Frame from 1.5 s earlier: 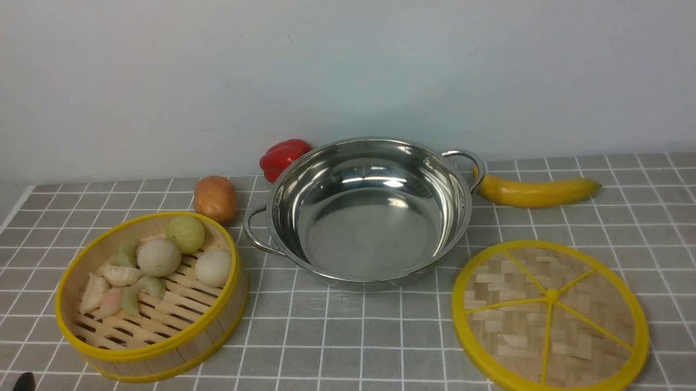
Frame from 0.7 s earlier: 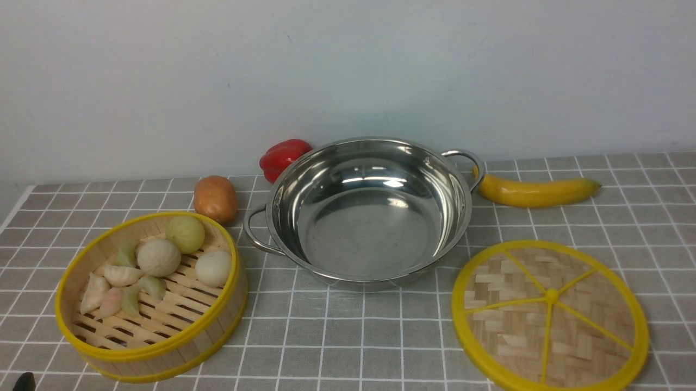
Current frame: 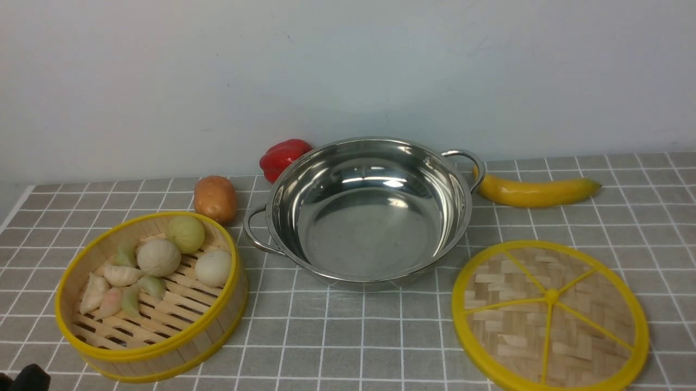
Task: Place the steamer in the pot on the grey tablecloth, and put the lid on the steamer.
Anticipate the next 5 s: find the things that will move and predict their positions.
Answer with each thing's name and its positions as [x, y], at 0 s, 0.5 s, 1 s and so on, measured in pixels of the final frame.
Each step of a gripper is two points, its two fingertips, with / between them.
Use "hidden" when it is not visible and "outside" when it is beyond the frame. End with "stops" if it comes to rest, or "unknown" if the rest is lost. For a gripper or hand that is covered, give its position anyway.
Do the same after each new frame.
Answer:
yellow-rimmed bamboo steamer with food: [151, 296] [151, 296] [151, 296] [151, 296] [151, 296] [151, 296] [151, 296] [151, 296] [143, 295] [135, 255] [234, 167]
robot's left gripper: [6, 384]/[37, 378] [10, 372]/[23, 358] outside outside outside outside [25, 311]/[48, 299] [50, 304]/[72, 297] [65, 319]/[74, 316] [5, 236]/[11, 235] [200, 136]/[205, 136]

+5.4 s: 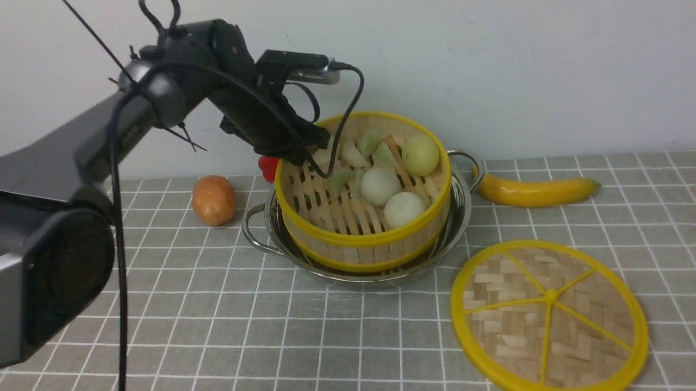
yellow-rimmed bamboo steamer with food: [363, 192] [368, 210] stops
yellow-rimmed woven bamboo lid: [550, 316] [550, 316] [550, 316] [550, 316] [550, 316] [550, 316] [550, 316] [568, 330] [554, 280] [403, 181] [382, 193]
robot's left gripper: [299, 158]/[304, 159] [311, 188]/[315, 189] [306, 180]/[326, 183] [240, 108]/[261, 115] [218, 220]/[218, 220] [140, 275]/[140, 275] [139, 283]/[141, 283] [144, 286]/[148, 287] [147, 295]/[151, 297] [149, 307]/[155, 310] [148, 307]/[156, 310]
robot's right gripper: outside outside outside outside [566, 263]/[585, 262] [563, 255]/[585, 248] [547, 286]/[568, 279] [545, 302]/[557, 297] [560, 243]/[573, 237] [394, 151]/[406, 146] [377, 174]/[388, 169]

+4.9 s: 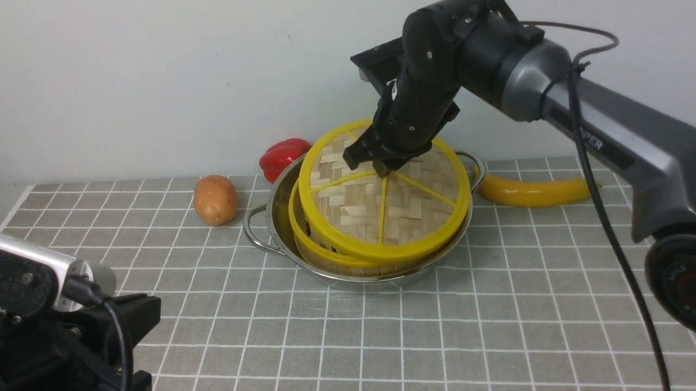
yellow-rimmed woven bamboo lid: [384, 192] [376, 198] [369, 202] stops
robot's left gripper: [148, 307]/[156, 310] [148, 307]/[156, 310] [148, 309]/[157, 312] [148, 312]/[158, 315] [149, 314]/[159, 318] [149, 315]/[159, 319] [149, 315]/[159, 319] [145, 307]/[155, 311] [133, 274]/[145, 277] stops
robot's right gripper: [380, 168]/[391, 163] [364, 185]/[374, 179] [359, 177]/[369, 171] [359, 171]/[369, 165] [358, 172]/[368, 166] [358, 175]/[367, 169] [356, 168]/[379, 154] outside outside outside outside

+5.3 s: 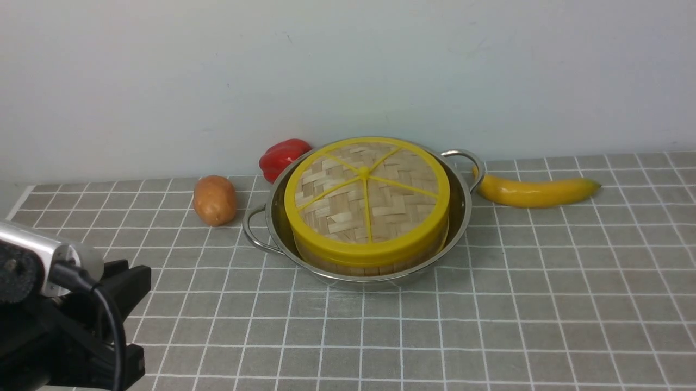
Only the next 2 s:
robot's left gripper: [129, 272]/[146, 278] [127, 272]/[147, 279] [123, 270]/[146, 279] [11, 362]/[44, 367] outside

